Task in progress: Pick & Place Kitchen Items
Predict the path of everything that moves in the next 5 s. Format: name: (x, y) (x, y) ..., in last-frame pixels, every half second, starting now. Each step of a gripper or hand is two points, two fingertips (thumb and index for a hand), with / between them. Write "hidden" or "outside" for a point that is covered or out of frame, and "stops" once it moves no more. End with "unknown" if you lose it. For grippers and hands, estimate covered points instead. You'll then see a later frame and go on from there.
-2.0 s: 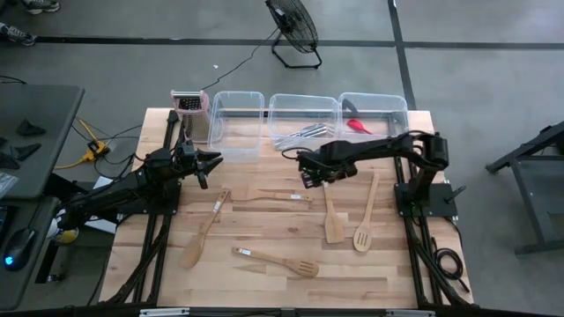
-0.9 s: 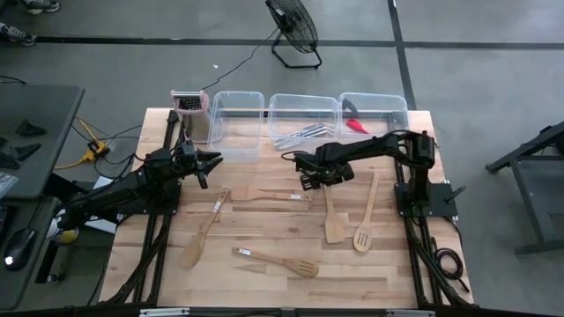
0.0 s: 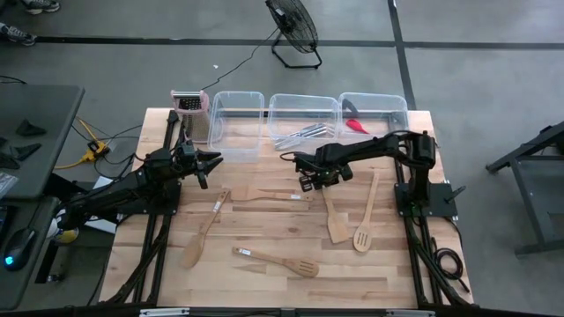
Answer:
flat wooden spatula: (332, 212) (332, 212) (332, 212) (333, 212) (333, 211) (333, 209) (332, 202) (330, 180) (342, 148) (366, 119) (378, 111)
robot's right gripper: (323, 187)/(327, 186) (323, 187)/(327, 186) (323, 188)/(327, 186) (321, 186)/(325, 184) (320, 185)/(324, 184) (317, 187)/(320, 185) (314, 181)/(317, 179) (315, 160)/(318, 158) (332, 130)/(335, 127) (358, 99)/(361, 96) (372, 84)/(377, 81)

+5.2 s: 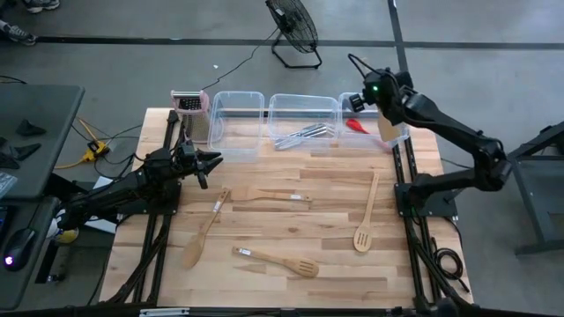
flat wooden spatula: (380, 113) (374, 95) (379, 98) (379, 103) (374, 110) (372, 116) (368, 120) stops
human hand: outside outside outside (409, 315)/(430, 314) (400, 315)/(420, 310) (397, 314)/(413, 303) (396, 313)/(413, 302) (397, 315)/(417, 306) outside outside outside
robot's right gripper: (369, 85)/(374, 82) (364, 69)/(368, 67) (367, 62)/(372, 60) (364, 80)/(368, 78) (358, 89)/(362, 86) (357, 100)/(361, 97) (356, 102)/(362, 97) (355, 101)/(363, 96) (358, 102)/(366, 98) (362, 116)/(370, 110) (368, 140)/(375, 133)

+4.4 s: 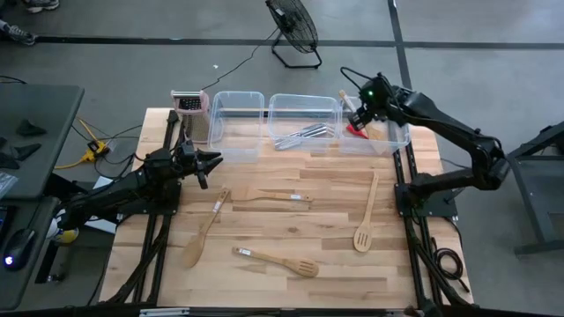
robot's right gripper: (359, 111)/(367, 106) (367, 135)/(374, 128) (371, 157)/(377, 150) (371, 180)/(379, 175) (377, 200)/(387, 200) (368, 203)/(384, 205) (360, 215)/(375, 218) (357, 220)/(371, 223) (358, 221)/(369, 224) stops

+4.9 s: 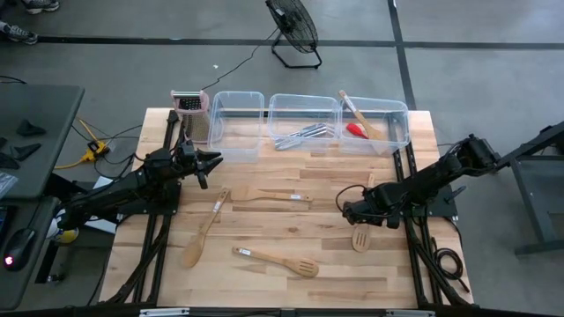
slotted wooden spoon: (365, 218) (354, 222) (343, 225) (330, 228) (313, 227) (302, 203) (292, 179) (286, 161) (284, 149) stops
robot's left gripper: (221, 154)/(223, 158) (221, 154)/(223, 158) (221, 154)/(223, 158) (221, 154)/(223, 158) (221, 153)/(223, 158) (221, 153)/(222, 155) (216, 143)/(215, 145) (236, 129)/(235, 135) (265, 122)/(265, 129) (282, 118)/(283, 126) (283, 118)/(284, 124)
robot's right gripper: (362, 222)/(367, 223) (359, 222)/(364, 223) (341, 229)/(346, 229) (328, 238)/(332, 236) (315, 239)/(318, 237) (300, 223)/(300, 222) (288, 194)/(288, 192) (285, 173)/(285, 171) (285, 163)/(286, 161) stops

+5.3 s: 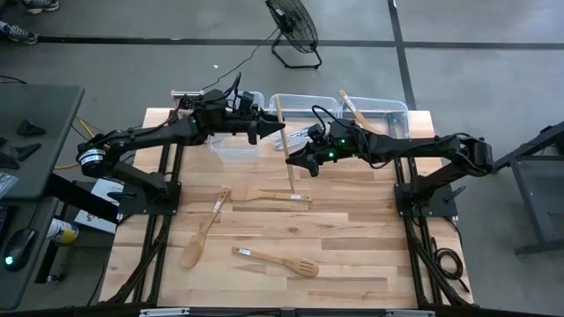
slotted wooden spoon: (286, 147) (286, 148) (287, 148) (286, 146) (281, 135) (264, 124) (249, 118) (239, 117) (235, 121) (234, 126) (232, 128)
robot's left gripper: (284, 118)/(285, 123) (286, 120)/(287, 124) (286, 122)/(287, 124) (286, 122)/(287, 124) (281, 114)/(283, 115) (261, 98)/(265, 99) (241, 84)/(246, 86) (238, 88)/(242, 89) (243, 97)/(248, 99) (240, 105)/(244, 107) (234, 105)/(239, 106)
robot's right gripper: (287, 161)/(287, 158) (287, 161)/(288, 158) (288, 162)/(288, 159) (288, 168)/(289, 163) (300, 170)/(300, 165) (314, 153)/(317, 149) (315, 147)/(318, 143) (315, 144)/(319, 140) (326, 145)/(332, 141) (341, 135)/(347, 130) (346, 131)/(352, 124)

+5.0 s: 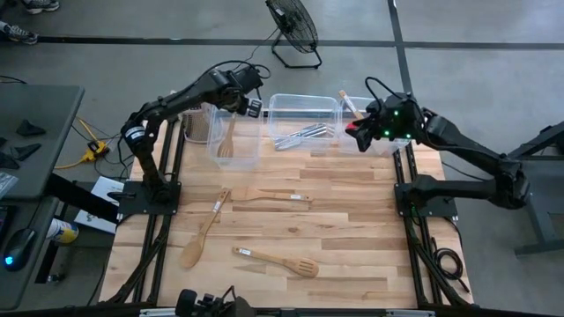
robot's left gripper: (234, 105)/(239, 106) (232, 104)/(241, 107) (240, 99)/(249, 104) (231, 122)/(241, 128) (221, 152)/(230, 157) (212, 185)/(221, 189) (210, 201)/(223, 207) (205, 214)/(218, 221) (204, 221)/(216, 227) (203, 223)/(211, 227) (205, 224)/(208, 226)

